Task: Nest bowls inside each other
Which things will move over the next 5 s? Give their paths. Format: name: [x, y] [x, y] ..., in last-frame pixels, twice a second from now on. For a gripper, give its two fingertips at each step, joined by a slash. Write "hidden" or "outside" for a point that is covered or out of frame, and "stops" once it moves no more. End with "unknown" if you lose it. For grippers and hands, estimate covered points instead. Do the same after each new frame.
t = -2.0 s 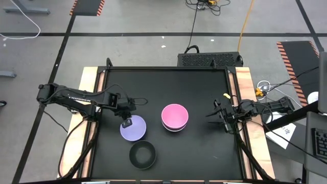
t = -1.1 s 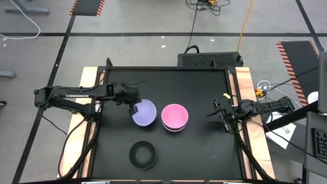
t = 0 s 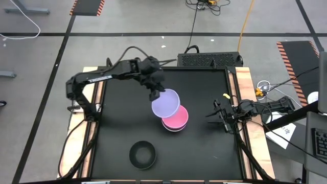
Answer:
lavender bowl: [166, 103] [171, 113] [171, 114] [172, 114] [172, 116] [172, 117] [172, 118] [172, 117] [171, 117] [170, 119] [170, 122]
pink bowl: [175, 117] [175, 117] [175, 117] [174, 117] [173, 118] [172, 119] [172, 120] [172, 119] [171, 119] [170, 121] [170, 124]
white bowl: [174, 120] [174, 120] [174, 120] [174, 120] [172, 121] [171, 122] [171, 122] [171, 122] [170, 121] [170, 124] [170, 127]
left gripper: [165, 91]/[165, 90] [170, 101]/[170, 100] [170, 102]/[170, 101] [171, 102]/[171, 101] [171, 105]/[171, 103] [170, 108]/[170, 106] [168, 110]/[169, 109] [167, 112]/[168, 111] [166, 113]/[167, 111] [166, 115]/[166, 110] [162, 114]/[163, 106]

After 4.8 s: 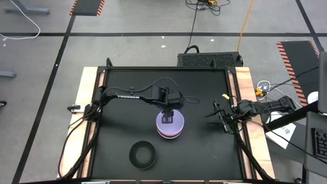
left gripper: [166, 117]/[166, 108] [158, 111]/[158, 103] [150, 106]/[151, 98] [144, 108]/[144, 101] [138, 109]/[138, 103] [132, 111]/[132, 106] [131, 111]/[131, 106] [131, 110]/[131, 105] [130, 110]/[130, 105] [131, 112]/[131, 107] [132, 117]/[132, 112]

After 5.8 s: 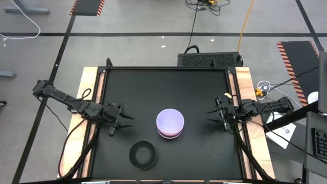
black bowl: [143, 155] [143, 155] [143, 155] [143, 155] [141, 154] [139, 154] [138, 152] [141, 144] [149, 121] [157, 117] [165, 117]
left gripper: [133, 126]/[134, 119] [135, 134]/[138, 125] [128, 144]/[133, 136] [128, 149]/[133, 142] [128, 148]/[132, 143] [128, 148]/[131, 145] [131, 145]/[132, 143] [139, 132]/[141, 130] [148, 108]/[149, 107] [157, 104]/[157, 102] [165, 104]/[165, 103]

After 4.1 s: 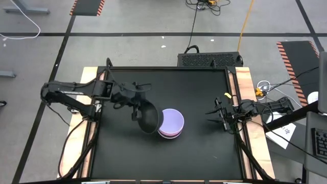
lavender bowl: [170, 122] [170, 122] [170, 122] [170, 122] [169, 122] [167, 124] [170, 126] [169, 129] stops
black bowl: [151, 117] [158, 117] [166, 117] [169, 119] [168, 120] [167, 122] [170, 124] [169, 127] stops
pink bowl: [170, 124] [170, 124] [170, 124] [170, 124] [169, 125] [167, 126] [170, 128] [169, 131] stops
white bowl: [170, 127] [170, 127] [170, 127] [170, 127] [169, 127] [167, 128] [170, 130] [169, 133] stops
left gripper: [150, 104]/[150, 102] [158, 104]/[159, 102] [166, 104]/[167, 103] [168, 107]/[168, 106] [166, 110]/[166, 109] [164, 113]/[165, 112] [168, 116]/[168, 114] [167, 118]/[168, 117] stops

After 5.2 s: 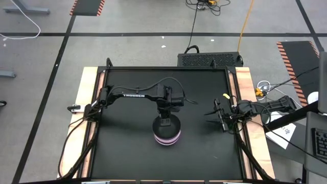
black bowl: [167, 126] [166, 126] [167, 125] [167, 124] [168, 123] [167, 120] stops
pink bowl: [167, 131] [167, 130] [167, 129] [167, 127] stops
white bowl: [167, 133] [167, 132] [167, 131] [167, 129] stops
left gripper: [164, 119]/[165, 118] [163, 119]/[164, 118] [163, 120]/[164, 118] [163, 120]/[164, 119] [163, 120]/[164, 118] [164, 115]/[165, 108] [165, 112]/[166, 104] [164, 111]/[166, 103] [161, 114]/[163, 106] [162, 113]/[164, 105] [160, 103]/[160, 96]

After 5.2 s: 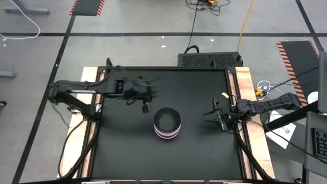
left gripper: [157, 97]/[156, 91] [153, 99]/[152, 95] [148, 96]/[147, 93] [144, 96]/[142, 93] stops
right gripper: [202, 114]/[204, 121] [193, 111]/[194, 117] [183, 112]/[186, 118] [175, 118]/[179, 123] [167, 124]/[171, 129] [167, 128]/[172, 132] [165, 126]/[170, 130] [163, 125]/[168, 130] [162, 126]/[167, 131] [160, 127]/[166, 132] [157, 129]/[163, 133]

